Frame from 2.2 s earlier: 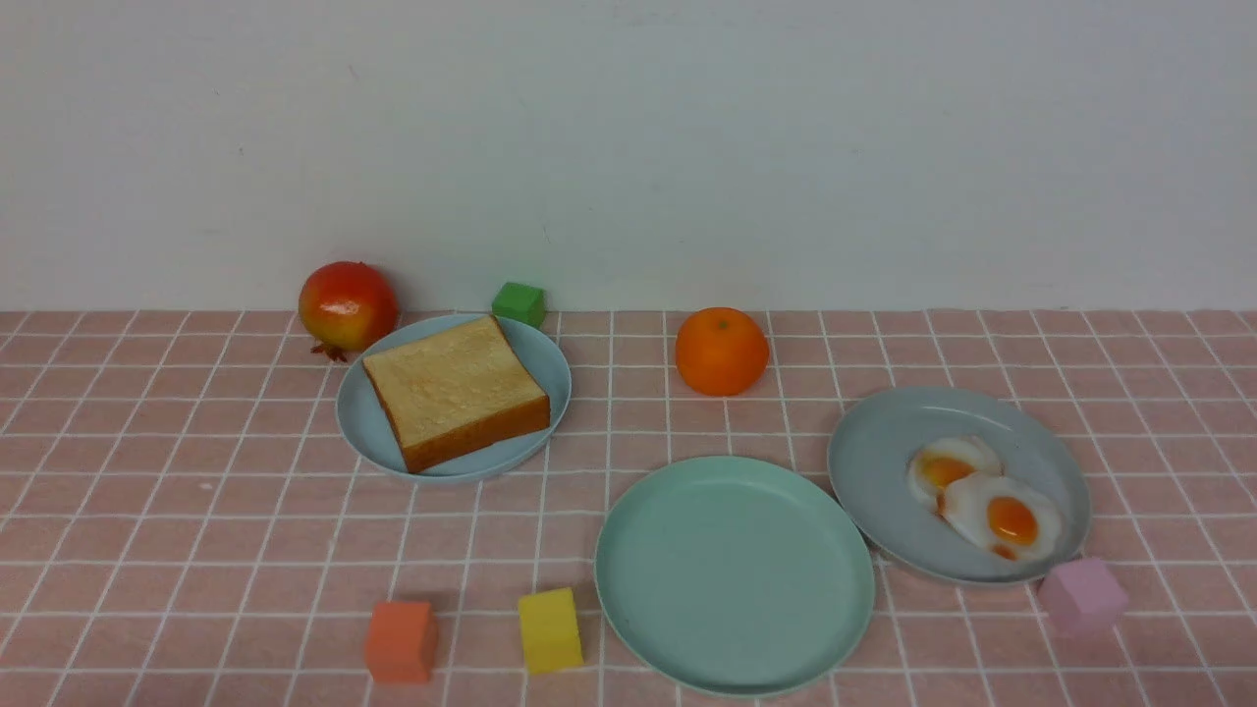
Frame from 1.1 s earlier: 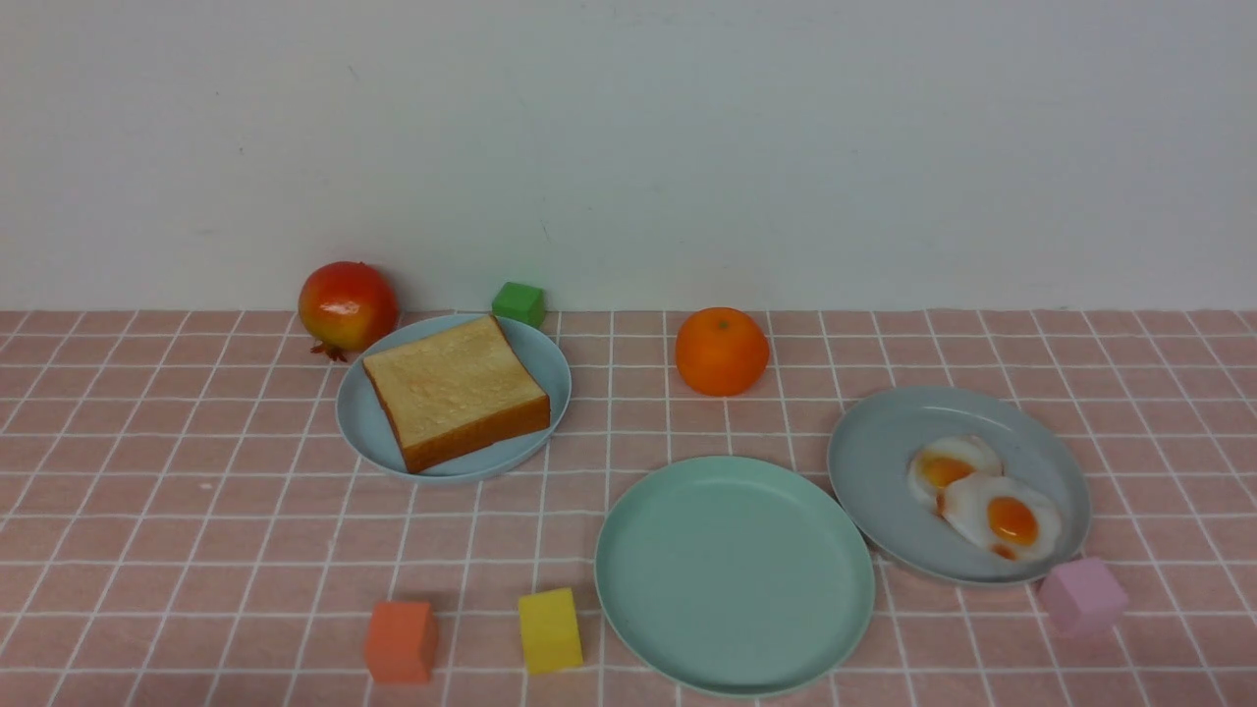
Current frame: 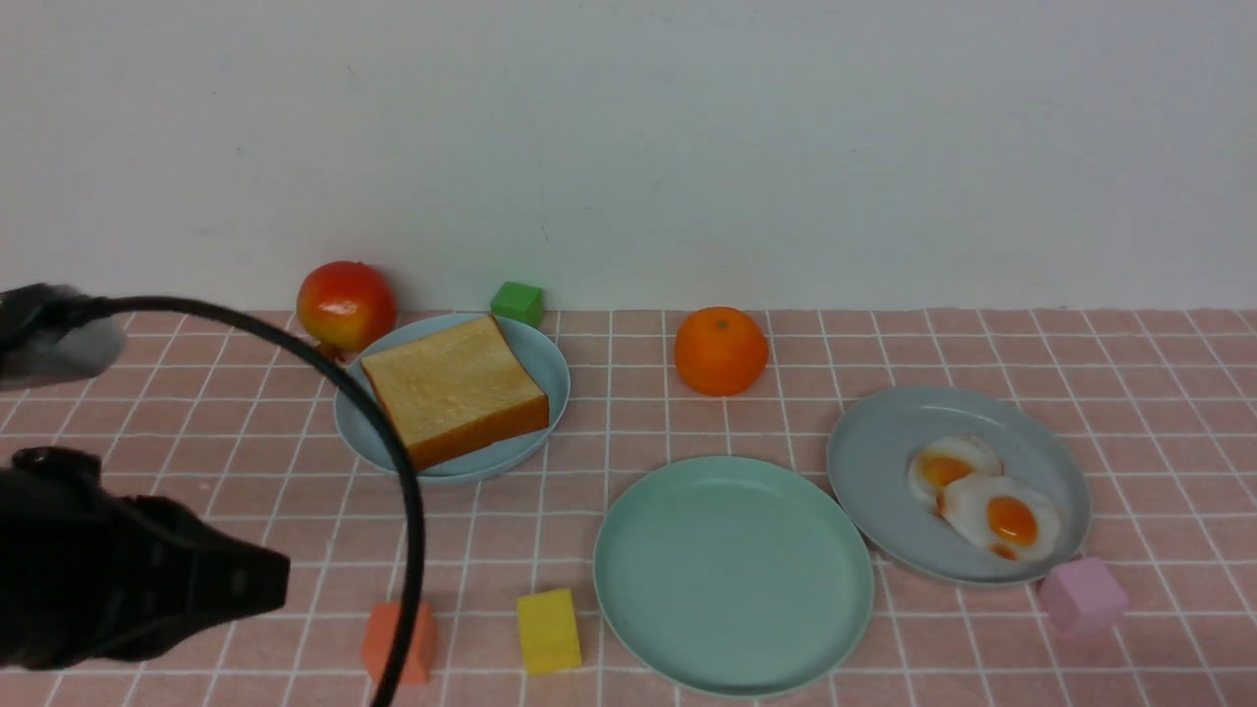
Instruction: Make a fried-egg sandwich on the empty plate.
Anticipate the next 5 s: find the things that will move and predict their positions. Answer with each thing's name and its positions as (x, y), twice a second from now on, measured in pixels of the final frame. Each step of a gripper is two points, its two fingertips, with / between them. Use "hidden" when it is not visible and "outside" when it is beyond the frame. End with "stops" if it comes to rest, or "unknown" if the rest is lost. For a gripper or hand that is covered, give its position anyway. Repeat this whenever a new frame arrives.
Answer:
toast slice: (456, 387) (456, 387) (456, 387) (456, 387) (456, 387) (455, 387) (446, 385) (430, 338) (640, 456) (741, 537) (732, 566)
robot's left gripper: (269, 584)/(272, 584) (454, 544)/(456, 544) (440, 454)/(441, 455) (438, 428)/(440, 429) (445, 392)/(464, 405) (437, 405)/(477, 444) (453, 420)/(457, 425) (442, 353)/(446, 357) (611, 451)/(615, 457) (746, 610)/(749, 618) (738, 617)/(742, 624)

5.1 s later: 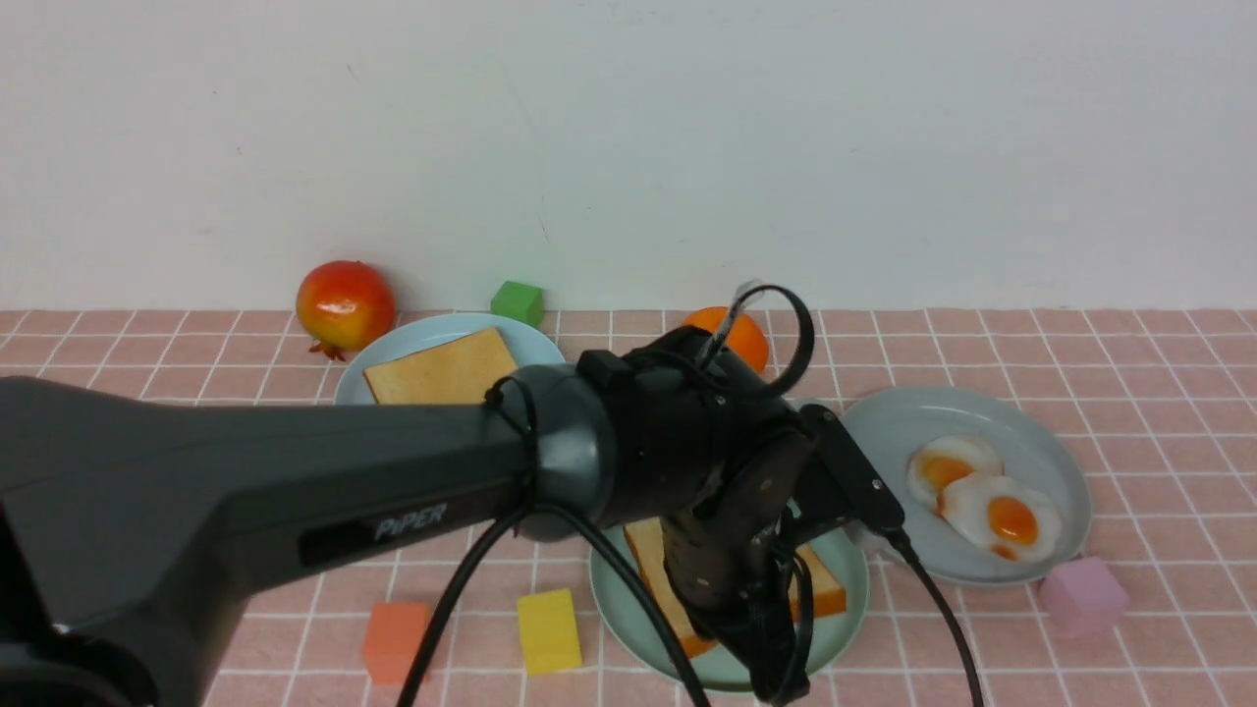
fried egg: (1002, 518) (1002, 518) (1002, 518) (1002, 518) (1002, 518) (1002, 518) (1017, 516) (1032, 506) (958, 501) (786, 518) hidden
robot's left gripper: (735, 616)/(738, 623) (722, 568)/(761, 634) (668, 498)/(670, 501) (257, 696)/(258, 700) (256, 705)/outside outside outside outside outside outside outside
robot's right gripper: outside outside outside (1072, 515)/(1081, 511) (936, 511)/(1009, 483) (937, 523)/(1001, 495) (957, 519)/(992, 502) (987, 489)/(997, 484) (1015, 419)/(1026, 413) (731, 518)/(740, 508) (725, 515)/(732, 505)

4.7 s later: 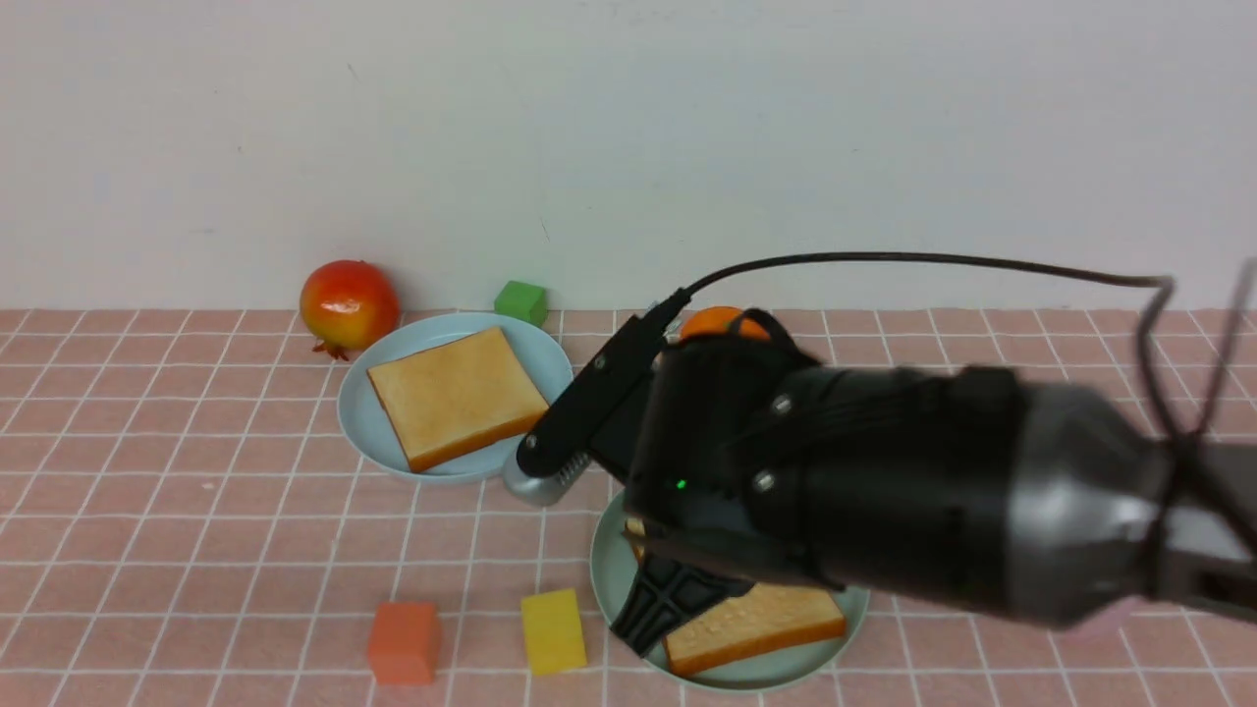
robot's left gripper: outside outside outside outside outside (305, 694)/(307, 696) (497, 455)/(499, 456) (488, 428)/(507, 440) (458, 409)/(501, 438) (454, 421)/(484, 448) (471, 422)/(480, 429)
robot's right gripper: (720, 538)/(728, 528) (721, 519)/(727, 509) (715, 530)/(721, 520) (705, 562)/(718, 540) (678, 628)/(733, 551) (810, 469)/(827, 455) (1175, 534)/(1175, 534) outside outside outside outside

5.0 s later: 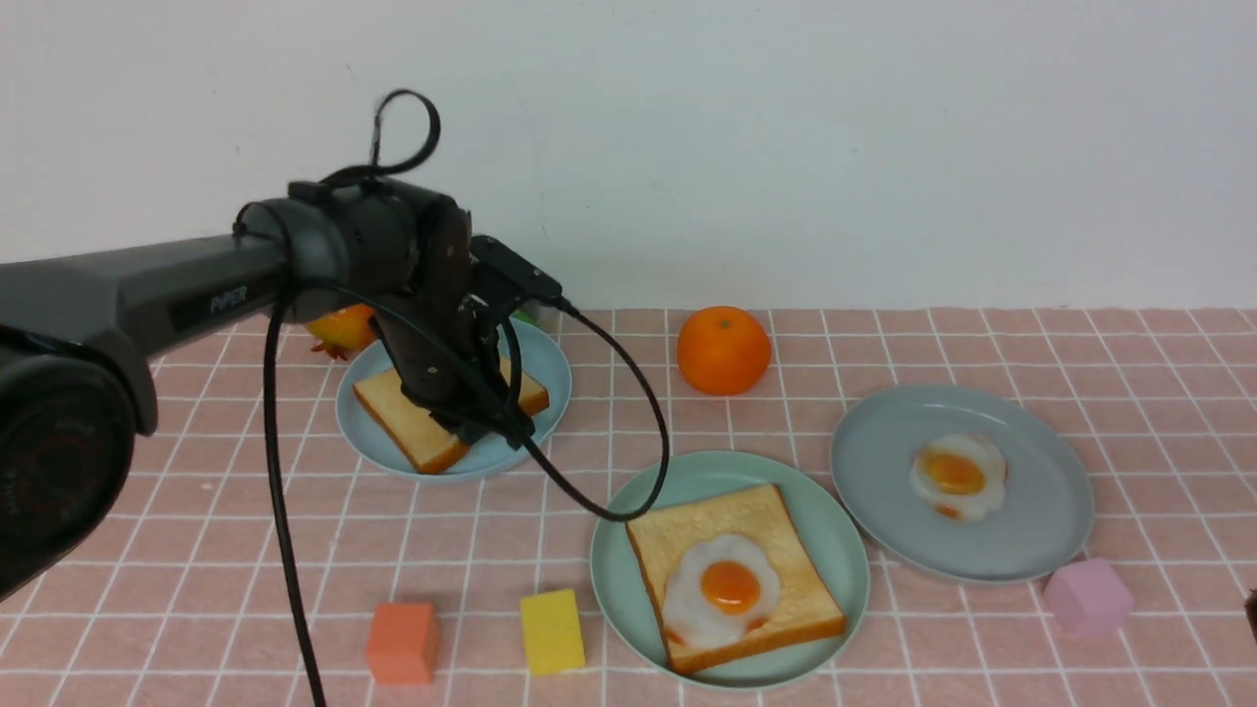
toast slice: (450, 403) (575, 400) (749, 542) (753, 555) (746, 568) stops
robot's left gripper: (471, 422)/(480, 429) (497, 321)/(507, 327) (761, 603)/(767, 616) (755, 606)/(761, 618) (755, 605)/(761, 616) (758, 620)/(764, 631) (750, 602)/(775, 649) (779, 493)/(804, 532) (622, 399)/(625, 402) (287, 696)/(288, 699) outside

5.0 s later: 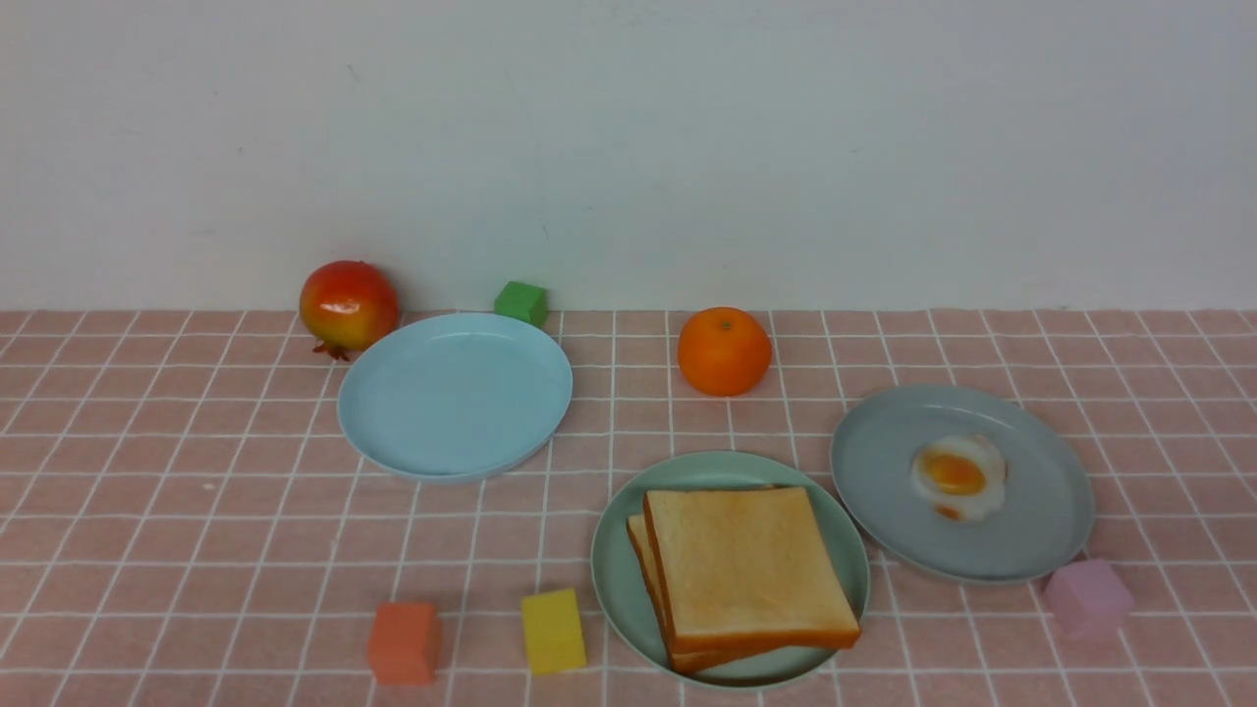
robot's left gripper: outside outside outside outside outside outside outside (15, 705)/(18, 705) outside stops

